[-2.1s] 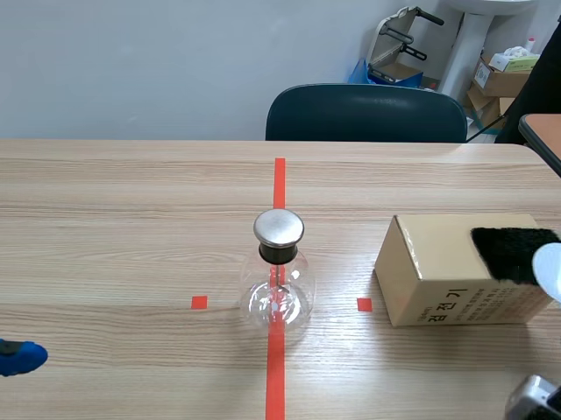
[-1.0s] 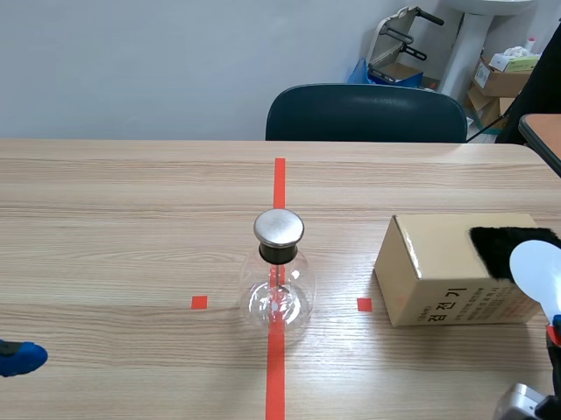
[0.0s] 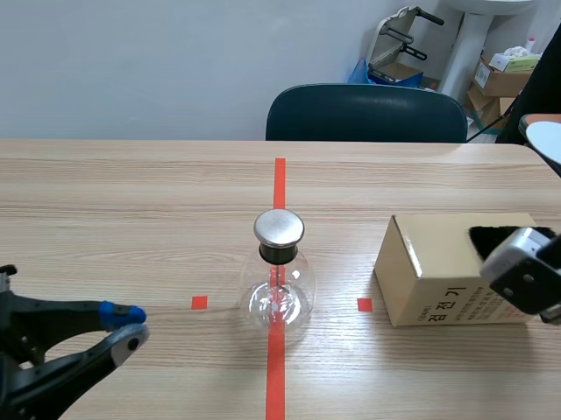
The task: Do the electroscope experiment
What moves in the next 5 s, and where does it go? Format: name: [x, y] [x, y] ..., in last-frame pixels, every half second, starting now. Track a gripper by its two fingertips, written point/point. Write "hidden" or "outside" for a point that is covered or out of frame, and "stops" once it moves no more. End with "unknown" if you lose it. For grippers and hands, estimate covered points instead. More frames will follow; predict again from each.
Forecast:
white plastic paddle: [556, 146] [478, 142] [408, 157] [405, 175] [403, 189] stops
robot's left gripper: [144, 323]/[145, 327] [191, 267]/[191, 267] [213, 300]/[213, 300] [221, 303]/[221, 303] [223, 307]/[223, 307] stops
robot's right gripper: outside [486, 180]/[487, 178] [418, 196]/[419, 195] [413, 222]/[414, 221] stops

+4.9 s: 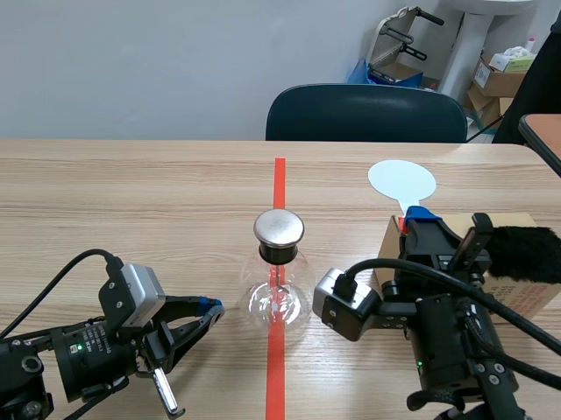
white plastic paddle: [403, 188] [402, 188] [395, 188] [355, 192] [284, 212] [271, 218] [329, 204] [385, 195] [388, 195] [328, 208] [269, 230]
robot's right gripper: [412, 222]/[413, 221] [412, 222]/[413, 221] [405, 222]/[405, 221] [366, 226]/[367, 225] [311, 245]/[311, 244] [298, 251]/[298, 250] [326, 238]/[326, 237] [401, 230]/[401, 229] [417, 226]/[417, 226] [346, 240]/[346, 239] [299, 263]/[299, 262]

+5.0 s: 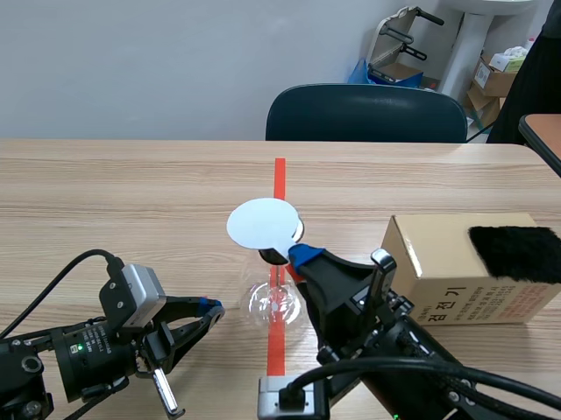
white plastic paddle: [269, 230] [306, 215] [354, 199] [420, 192] [420, 192] [420, 192] [419, 192] [419, 192] [365, 192] [293, 213] [283, 216]
robot's right gripper: [299, 263]/[299, 262] [300, 262]/[300, 261] [369, 233]/[369, 232] [427, 226]/[428, 225] [427, 226]/[428, 225] [427, 226]/[428, 225] [426, 226]/[427, 225] [426, 226]/[427, 225] [380, 226]/[380, 225] [319, 247]/[319, 246] [309, 253]/[309, 252]

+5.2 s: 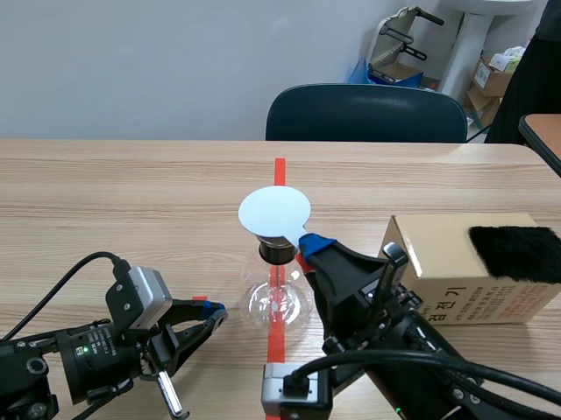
white plastic paddle: [280, 218] [280, 218] [280, 218] [280, 219] [280, 219] [280, 219] [280, 219] [307, 209] [359, 194] [415, 188] [366, 194]
robot's right gripper: [309, 253]/[309, 252] [309, 253]/[309, 252] [309, 253]/[309, 252] [309, 253]/[309, 252] [309, 253]/[309, 252] [309, 253]/[309, 252] [309, 253]/[309, 252] [310, 252]/[310, 251] [380, 227]/[381, 226] [432, 223]/[433, 222] [379, 227]/[379, 226]

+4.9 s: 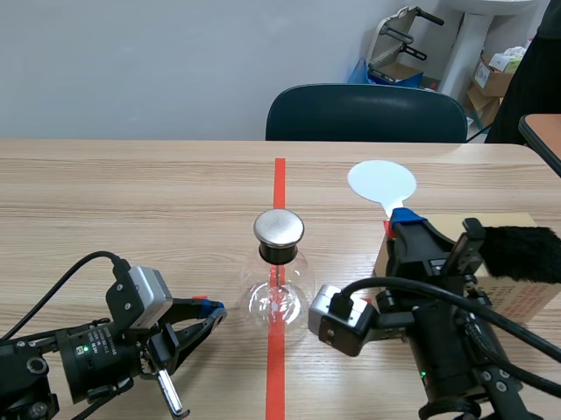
white plastic paddle: [385, 190] [303, 209] [280, 219] [313, 210] [402, 195] [397, 190] [320, 206] [272, 224] [278, 221] [309, 210] [347, 200]
robot's right gripper: [396, 224]/[396, 224] [322, 246]/[322, 245] [306, 255]/[306, 254] [340, 238]/[340, 237] [433, 223]/[433, 222] [418, 223]/[419, 222] [333, 241]/[333, 240] [299, 260]/[299, 259] [299, 260]/[299, 259] [355, 233]/[356, 232] [398, 224]/[398, 223]

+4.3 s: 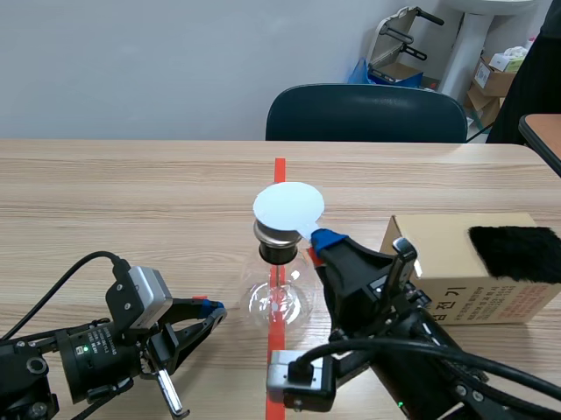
white plastic paddle: [294, 213] [332, 204] [370, 194] [385, 190] [385, 190] [385, 190] [385, 188] [418, 204] [472, 233] [461, 257] [441, 262]
robot's left gripper: [225, 312]/[225, 312] [225, 312]/[225, 312] [225, 312]/[225, 312] [225, 312]/[225, 312] [225, 312]/[225, 312] [225, 312]/[225, 312] [225, 312]/[225, 312] [227, 304]/[227, 304] [186, 311]/[193, 327] [130, 338]/[133, 368] [48, 395]/outside
robot's right gripper: [322, 246]/[322, 245] [391, 225]/[392, 224] [397, 224]/[398, 223] [397, 224]/[398, 223] [397, 224]/[398, 223] [397, 224]/[398, 223] [397, 224]/[398, 223] [433, 279]/[434, 278] [495, 271]/[495, 270] [478, 291]/[479, 290] [457, 296]/[458, 295]

